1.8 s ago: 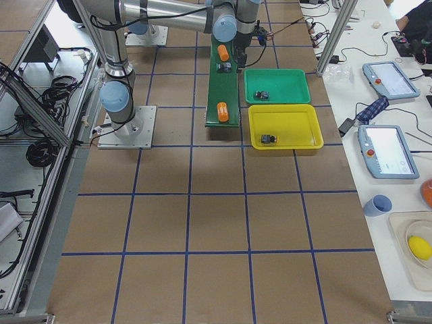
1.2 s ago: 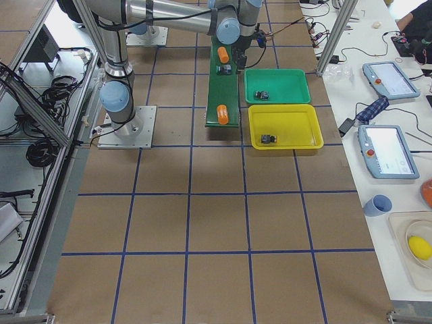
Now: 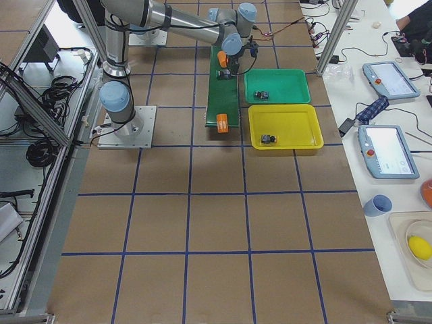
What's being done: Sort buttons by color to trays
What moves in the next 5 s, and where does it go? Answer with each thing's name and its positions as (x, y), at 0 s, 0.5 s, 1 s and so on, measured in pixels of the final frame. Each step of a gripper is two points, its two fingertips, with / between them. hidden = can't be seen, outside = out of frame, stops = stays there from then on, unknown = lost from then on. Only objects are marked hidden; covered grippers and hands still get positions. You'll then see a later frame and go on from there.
green-capped push button: (224, 74) (234, 74) (244, 74) (254, 74) (259, 79) (264, 84) (267, 87) stops
orange cylinder with white print: (222, 123) (226, 132) (230, 141) (233, 149) stops
plain orange cylinder: (223, 59) (223, 62) (223, 64) (223, 66) (223, 68) (223, 70) (223, 72) (223, 74) (223, 76) (223, 78) (223, 80)
robot's right gripper: (228, 67)/(230, 79) (224, 71)/(226, 83) (226, 77)/(227, 82) (251, 72)/(252, 77) (270, 78)/(271, 83) (269, 74)/(270, 84) (258, 58)/(260, 71) (240, 47)/(241, 60) (237, 49)/(237, 62) (237, 55)/(237, 67) (239, 56)/(239, 69)

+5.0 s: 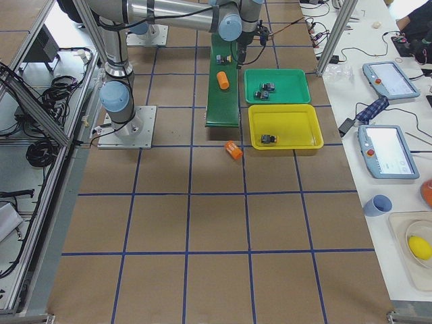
yellow-capped push button: (223, 59) (223, 62) (223, 64) (223, 66) (223, 68) (223, 70) (223, 73) (223, 75) (223, 78) (225, 79) (227, 80)
plain orange cylinder: (223, 80) (223, 83) (223, 85) (223, 88) (222, 90) (222, 92) (222, 95) (222, 98) (222, 101) (222, 104) (222, 106)
robot's right gripper: (239, 56)/(239, 69) (239, 56)/(239, 69) (239, 56)/(238, 69) (238, 56)/(238, 69) (238, 57)/(238, 69) (237, 57)/(237, 70) (235, 58)/(235, 70) (230, 60)/(231, 72) (226, 67)/(226, 79) (223, 73)/(224, 85) (223, 80)/(223, 85)

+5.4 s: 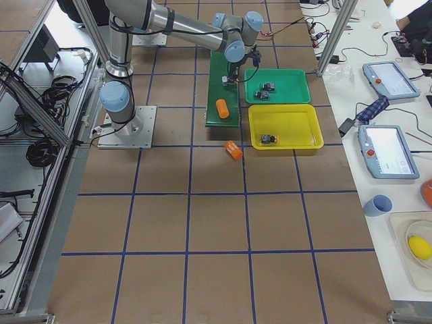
yellow-capped push button: (229, 80) (245, 89) (260, 98) (268, 110) (268, 126) stops
plain orange cylinder: (222, 109) (222, 111) (222, 114) (221, 117) (221, 120) (217, 131) (211, 144) (206, 148) stops
robot's right gripper: (231, 78)/(231, 82) (243, 78)/(243, 83) (262, 91)/(262, 95) (270, 115)/(271, 120) (269, 113)/(270, 121) (254, 81)/(255, 94) (231, 52)/(232, 64) (227, 48)/(228, 60) (225, 46)/(223, 59) (222, 44)/(219, 58) (220, 45)/(217, 59)

